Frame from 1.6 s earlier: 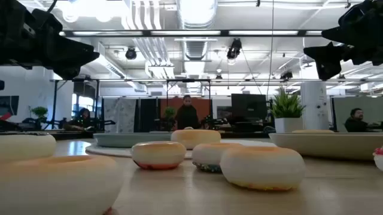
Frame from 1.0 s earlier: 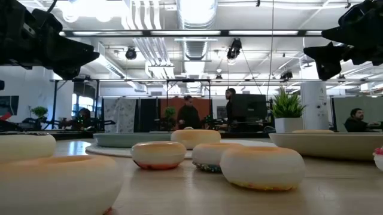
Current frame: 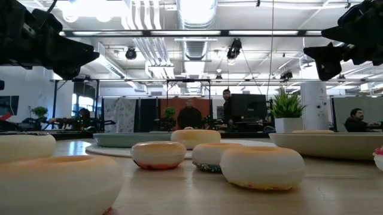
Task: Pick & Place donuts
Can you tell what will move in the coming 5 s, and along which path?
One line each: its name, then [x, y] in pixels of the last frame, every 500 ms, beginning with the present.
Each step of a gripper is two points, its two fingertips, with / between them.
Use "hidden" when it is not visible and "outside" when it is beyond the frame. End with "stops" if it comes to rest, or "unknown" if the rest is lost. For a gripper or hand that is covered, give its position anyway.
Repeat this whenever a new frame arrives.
pink frosted donut: [313, 137] [313, 137] [313, 137] [313, 137] [313, 137] [313, 137] [313, 137] [314, 137] [302, 126] [269, 99] [238, 66]
robot's right gripper: [321, 35]/[305, 50] [295, 48]/[295, 67] [291, 48]/[291, 65] [281, 64]/[289, 82] [290, 95]/[305, 101] [291, 120]/[306, 119] [289, 133]/[300, 128] [296, 132]/[307, 127] [300, 140]/[309, 136] [266, 109]/[266, 109] [231, 50]/[231, 50]

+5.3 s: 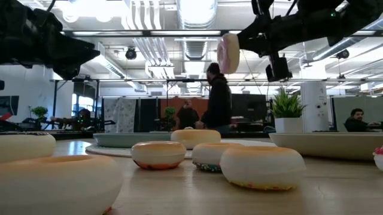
pink frosted donut: [229, 53] [220, 47] [190, 40] [167, 32] [169, 24] [171, 10] [172, 9] [176, 11] [180, 12] stops
robot's left gripper: [97, 55]/[93, 50] [101, 45]/[100, 37] [105, 28]/[103, 19] [116, 51]/[117, 44] [122, 43]/[123, 36] [137, 30]/[136, 23] [143, 14]/[141, 8] [152, 22]/[145, 14] [161, 8]/outside [168, 11]/outside [174, 12]/outside
robot's right gripper: [226, 44]/[226, 45] [217, 39]/[217, 39] [186, 37]/[186, 37] [167, 22]/[167, 22] [171, 14]/[171, 14] outside outside outside outside outside outside

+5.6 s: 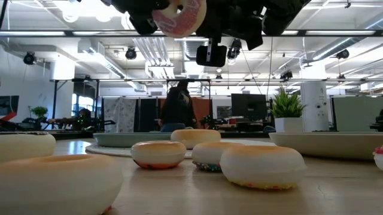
pink frosted donut: [179, 11] [130, 73] [141, 100] [134, 123] [132, 131] [131, 134] stops
robot's left gripper: [168, 8]/[167, 7] [123, 66]/[122, 65] [133, 96]/[134, 95] [123, 122]/[124, 121] [120, 127]/[129, 120] [113, 128]/[122, 123] [128, 93]/[134, 86] [110, 78]/[114, 68] [91, 75]/[93, 64] [90, 75]/[90, 63] [96, 75]/[98, 65]
robot's right gripper: [179, 0]/[179, 6] [179, 14]/[182, 43] [204, 41]/[210, 59] [205, 49]/[212, 66] [205, 52]/[213, 69] [205, 51]/[212, 69] [213, 59]/[219, 75] [227, 81]/[230, 95] [278, 98]/[257, 107] [254, 91]/[245, 97] [211, 121]/[200, 117]

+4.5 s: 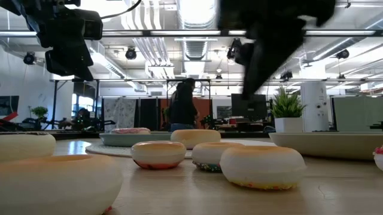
golden donut with lilac icing: [196, 139] [196, 139] [196, 139] [196, 139] [196, 139] [199, 139] [194, 124] [170, 57] [166, 46] [167, 41] [167, 39]
robot's left gripper: [90, 75]/[90, 63] [96, 75]/[98, 65] [97, 76]/[100, 66] [100, 75]/[102, 65] [100, 75]/[103, 65] [101, 75]/[104, 65] [102, 75]/[105, 65] [133, 27]/[133, 18] [133, 25]/[141, 24] [151, 32]/[159, 34] [157, 40]/[165, 41]
robot's right gripper: [254, 91]/[245, 97] [211, 121]/[200, 117] [212, 139]/[203, 134] [196, 112]/[190, 109] [198, 134]/[192, 128] [199, 141]/[197, 138] [194, 128]/[194, 128] [168, 43]/[168, 43] [172, 38]/[172, 38] [172, 34]/[172, 34] [173, 31]/[173, 31]

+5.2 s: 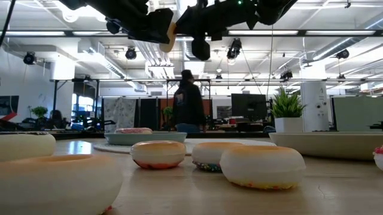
golden donut with lilac icing: [168, 38] [167, 38] [162, 65] [156, 92] [153, 106] [150, 115] [147, 125] [150, 126] stops
robot's left gripper: [160, 40]/[168, 40] [160, 39]/[167, 41] [161, 45]/[162, 45] [148, 88]/[148, 89] [146, 122]/[146, 123] [142, 124]/[141, 127] [139, 115]/[138, 118] [136, 117]/[135, 118] [137, 116]/[136, 116] [137, 104]/[135, 104] [98, 89]/[90, 85]
robot's right gripper: [172, 30]/[172, 30] [171, 30]/[171, 30] [167, 24]/[168, 34] [201, 22]/[206, 35] [204, 22]/[210, 34] [204, 23]/[210, 34] [204, 22]/[210, 34] [204, 22]/[209, 33] [204, 22]/[209, 34] [209, 31]/[214, 42] [211, 37]/[217, 49]

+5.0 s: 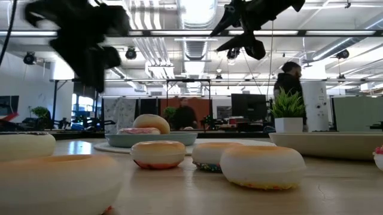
pink frosted donut: [139, 134] [139, 134] [139, 134] [139, 134] [141, 134] [142, 134] [140, 134] [130, 134] stops
chocolate frosted donut: [15, 149] [15, 149] [15, 149] [62, 120] [133, 109] [165, 114] [169, 124] [159, 124] stops
teal plate: [151, 140] [151, 140] [151, 140] [151, 140] [152, 140] [153, 139] [151, 139] [142, 140] stops
robot's left gripper: [98, 89]/[90, 85] outside outside [55, 109]/[54, 109] [146, 94]/[146, 94] [168, 107]/[168, 107] [164, 128]/[164, 128] [156, 116]/[153, 119] [159, 56]/[156, 55] [154, 40]/[151, 37] [152, 39]/[149, 36]
robot's right gripper: [211, 37]/[217, 49] [211, 37]/[217, 49] [211, 37]/[217, 49] [211, 37]/[217, 49] [207, 19]/[212, 31] [226, 10]/[231, 21] [226, 22]/[231, 33] [226, 24]/[231, 35] [262, 37]/[265, 49] outside outside

